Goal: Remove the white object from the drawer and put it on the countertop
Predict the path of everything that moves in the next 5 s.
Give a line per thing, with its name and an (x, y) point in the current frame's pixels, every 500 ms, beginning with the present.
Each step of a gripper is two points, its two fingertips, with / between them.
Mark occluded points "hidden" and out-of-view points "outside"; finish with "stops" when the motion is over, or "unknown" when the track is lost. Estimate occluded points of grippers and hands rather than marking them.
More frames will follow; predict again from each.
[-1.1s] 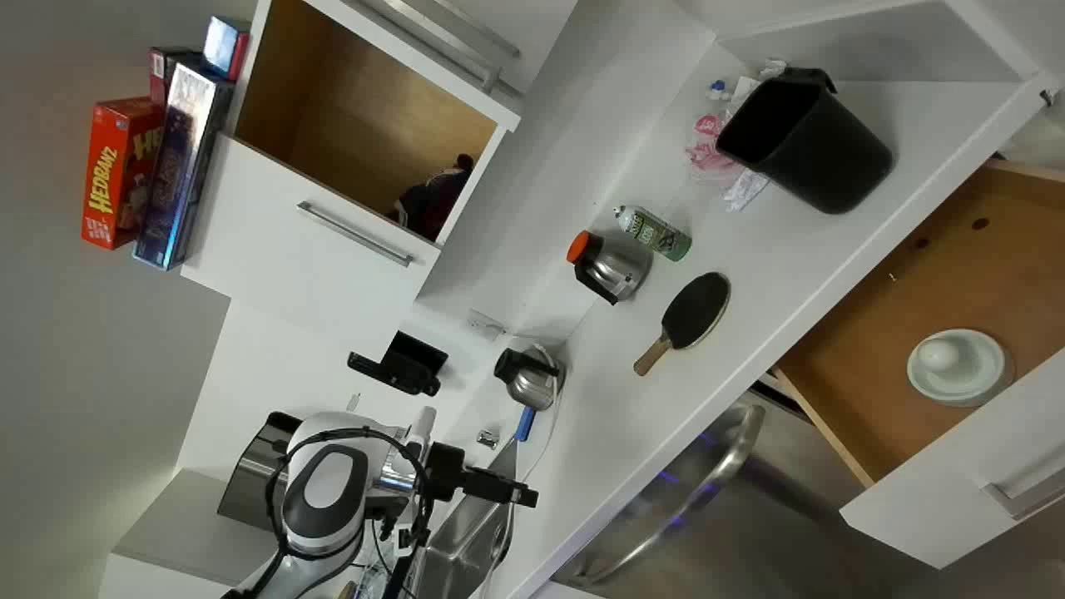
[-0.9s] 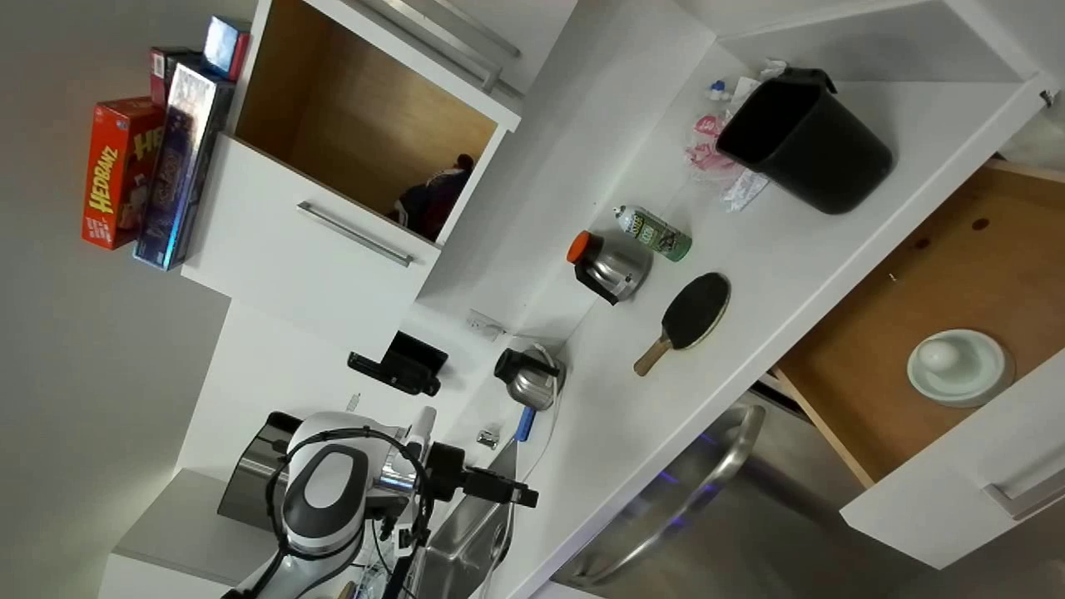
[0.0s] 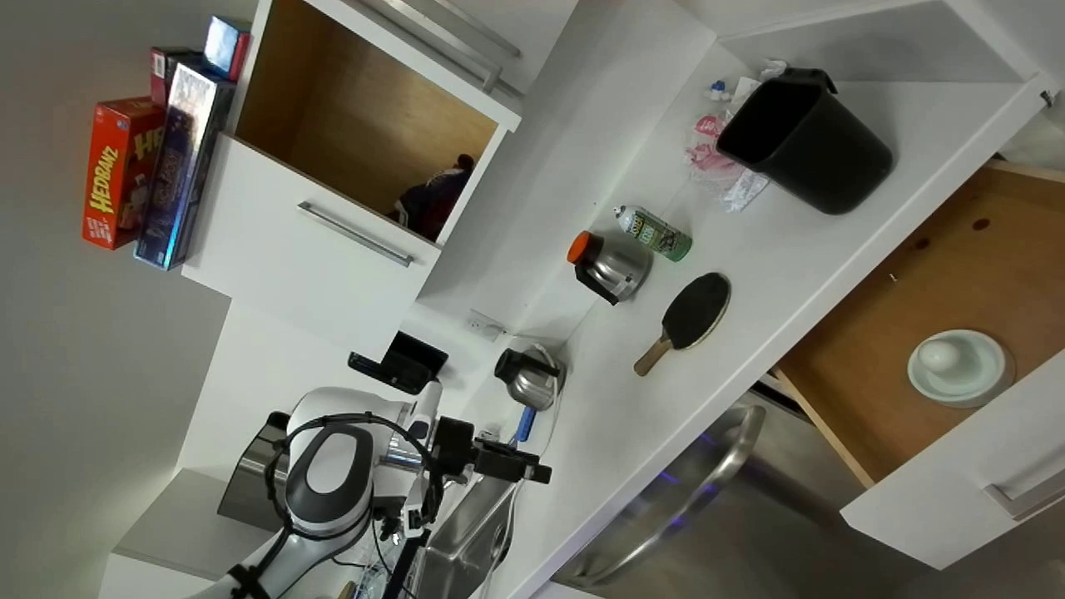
gripper: (548, 473)/(536, 463) (629, 430)/(607, 409) (702, 429)/(673, 404) (709, 422)/(680, 395) (784, 386)/(750, 355) (863, 377)/(822, 342) (904, 386)/(860, 347) (933, 383)/(887, 340) (958, 382)/(912, 336) (979, 371)/(949, 344) (987, 373)/(962, 348)

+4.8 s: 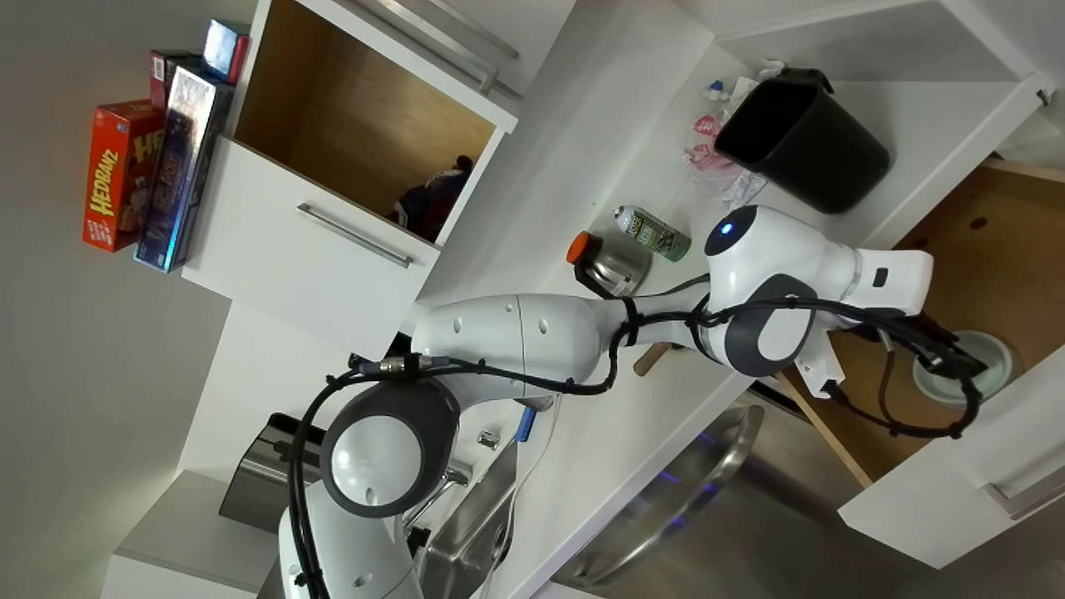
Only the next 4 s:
white round dish with central knob: (962, 368) (963, 379) (921, 380) (814, 377) (681, 384) (613, 427) (574, 441) (582, 444) (587, 446)
gripper: (981, 369)/(956, 344) (991, 386)/(965, 359) (940, 377)/(911, 349) (824, 368)/(796, 349) (682, 373)/(665, 369) (609, 416)/(597, 420) (571, 429)/(561, 439) (575, 435)/(566, 448) (580, 427)/(569, 446)

